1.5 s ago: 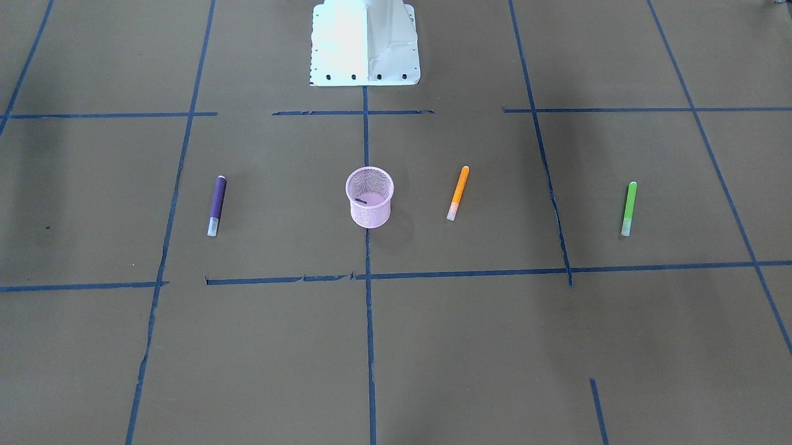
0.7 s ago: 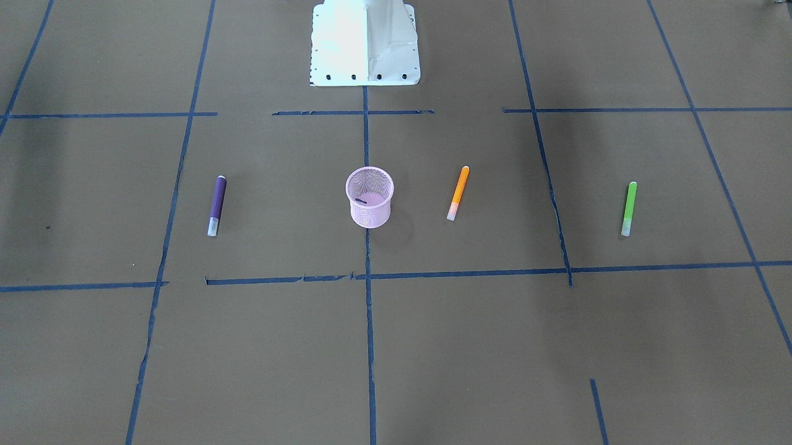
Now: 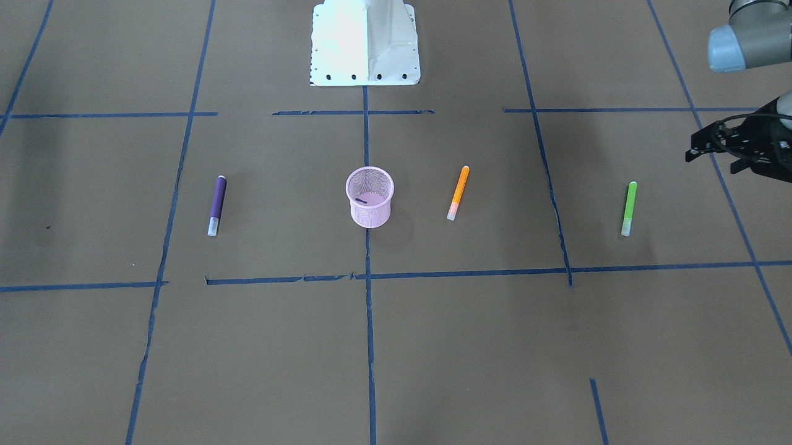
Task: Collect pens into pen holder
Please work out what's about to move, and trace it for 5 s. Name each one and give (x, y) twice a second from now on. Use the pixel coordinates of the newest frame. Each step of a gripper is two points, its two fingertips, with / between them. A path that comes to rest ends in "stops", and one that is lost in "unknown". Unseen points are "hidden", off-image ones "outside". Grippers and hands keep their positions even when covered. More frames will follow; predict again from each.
green highlighter pen: (629, 209) (629, 209) (629, 209) (629, 209) (629, 209) (594, 204) (556, 199) (504, 191) (401, 174) (377, 173) (370, 184)
robot's left gripper: (731, 169)/(689, 158) (679, 190)/(638, 176) (661, 213)/(620, 199) (650, 219)/(615, 207) (641, 217)/(615, 208) (631, 214)/(620, 210) (608, 211)/(601, 208) (500, 191)/(492, 187) (397, 178)/(389, 174) (369, 179)/(360, 176) (373, 183)/(365, 180)

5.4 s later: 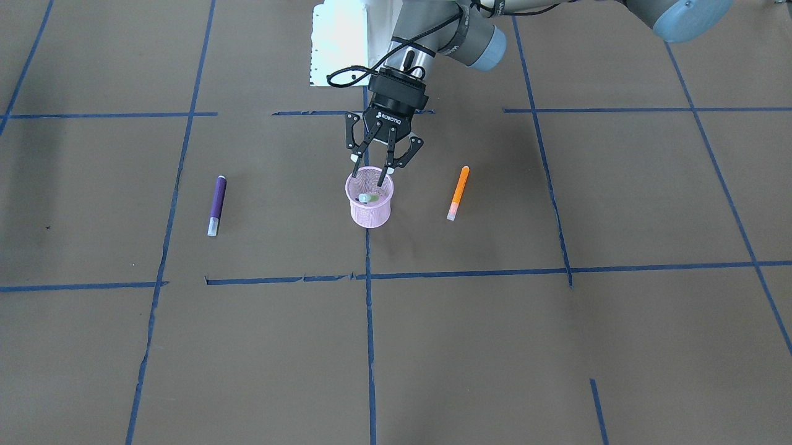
robot's left gripper: (373, 185)/(358, 180) (393, 188)/(352, 172) (469, 222)/(430, 208) (551, 236)/(510, 228) (643, 236)/(597, 228) (655, 231)/(608, 224) (655, 230)/(607, 222) (654, 228)/(606, 220) (653, 225)/(604, 217) stops
robot's right gripper: outside outside outside outside outside outside outside outside outside outside (15, 214)/(7, 217)

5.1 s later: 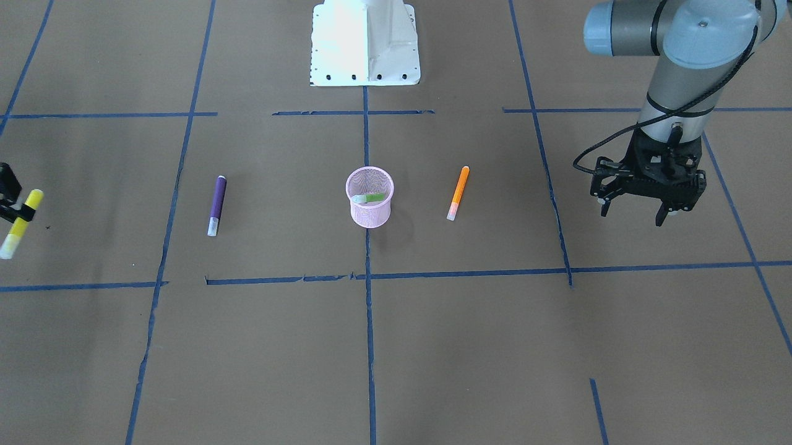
yellow highlighter pen: (21, 224) (180, 204) (339, 185) (354, 184) (364, 183) (366, 188) (367, 194) stops
robot's left gripper: (656, 222)/(606, 213) (671, 221)/(619, 213) (681, 220)/(628, 212) (682, 219)/(628, 211) (682, 218)/(627, 210) (679, 219)/(624, 211) (618, 205)/(570, 195) (525, 189)/(481, 176) (497, 197)/(456, 186) (483, 200)/(451, 192) (471, 196)/(445, 189)
robot's right gripper: (37, 219)/(28, 221) (205, 225)/(197, 229) (352, 182)/(343, 187) (367, 174)/(358, 178) (374, 184)/(365, 187) (380, 180)/(361, 187) (393, 153)/(348, 173) (349, 168)/(297, 187) (260, 188)/(206, 201) (205, 186)/(150, 197) (199, 181)/(144, 192)

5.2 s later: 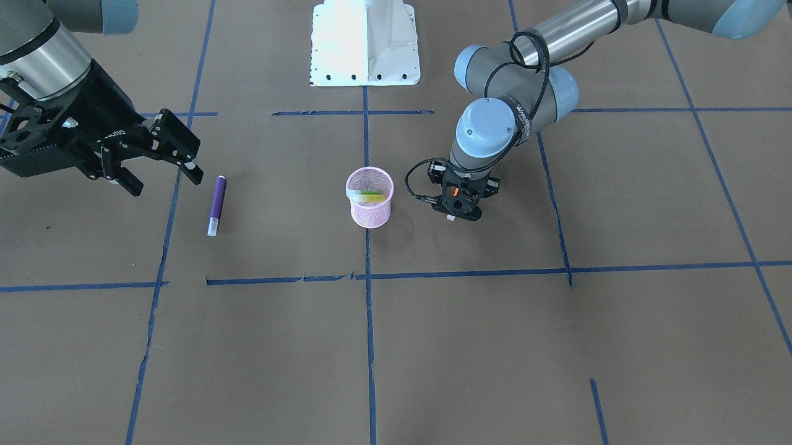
orange highlighter pen: (458, 193) (458, 193) (455, 193) (445, 195) (406, 195) (385, 195) (376, 194) (367, 193) stops
robot's left gripper: (468, 195)/(445, 189) (460, 194)/(454, 192) (460, 193)/(452, 191) (449, 195)/(440, 193) (401, 197)/(392, 194) (389, 197)/(381, 196) (386, 194)/(365, 190) (400, 199)/(361, 188) (499, 243)/(457, 232) (596, 253)/(552, 242) (624, 249)/(579, 238)
robot's right gripper: (199, 181)/(144, 192) (199, 180)/(143, 192) (184, 183)/(128, 194) (169, 187)/(112, 197) (163, 188)/(105, 198) (158, 189)/(101, 199) (155, 191)/(98, 200) (148, 196)/(93, 202) (183, 202)/(133, 204) (225, 196)/(179, 197) (235, 189)/(192, 191)

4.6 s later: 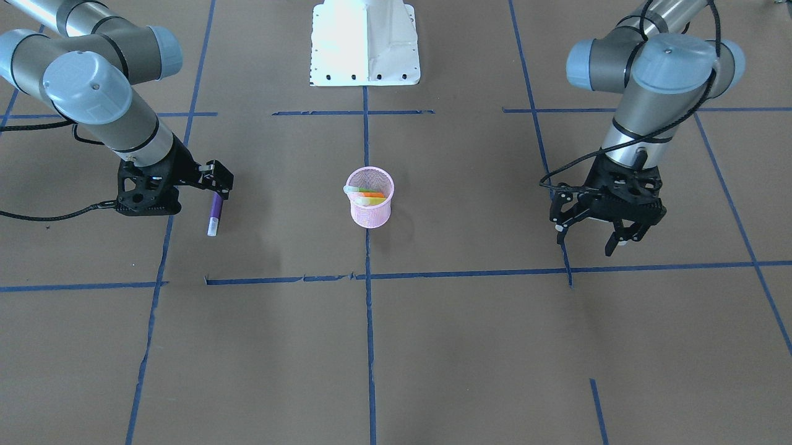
purple highlighter pen: (217, 205) (217, 205) (217, 205) (217, 205) (217, 205) (217, 205) (218, 205) (240, 195) (279, 177) (318, 159) (347, 158)
robot's left gripper: (604, 253)/(560, 242) (625, 248)/(580, 238) (627, 242)/(581, 232) (626, 242)/(580, 232) (626, 242)/(580, 231) (626, 242)/(580, 231) (626, 241)/(580, 230) (625, 241)/(579, 230) (624, 239)/(577, 228) stops
robot's right gripper: (226, 196)/(181, 197) (237, 189)/(194, 190) (238, 198)/(196, 198) (234, 207)/(206, 206) (228, 209)/(210, 208) (227, 210)/(208, 209) (223, 210)/(215, 209) (236, 206)/(228, 206) (283, 180)/(274, 181) (333, 157)/(323, 159) (356, 162)/(347, 163)

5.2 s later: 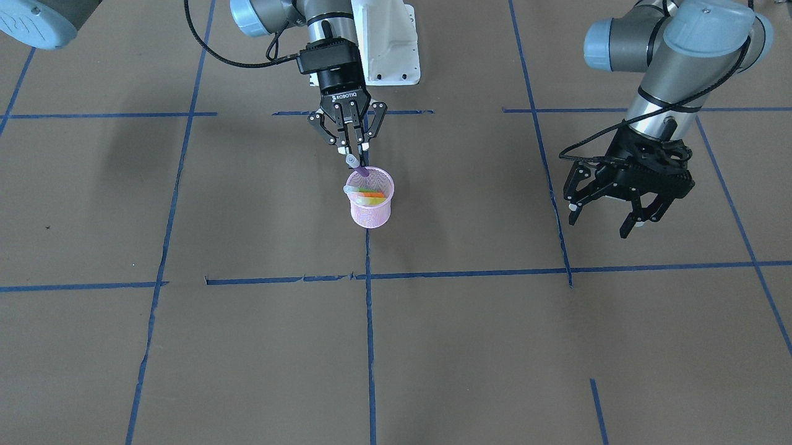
purple highlighter pen: (358, 166) (364, 180) (371, 194) stops
robot's left gripper: (620, 235)/(573, 223) (620, 235)/(573, 222) (623, 232)/(578, 220) (669, 229)/(624, 216) outside/(744, 201) outside outside outside outside outside outside
robot's right gripper: (363, 168)/(354, 170) (367, 169)/(355, 171) (381, 152)/(338, 161) (319, 179)/(278, 189) (160, 223)/(113, 231) (5, 234)/outside outside outside outside outside outside

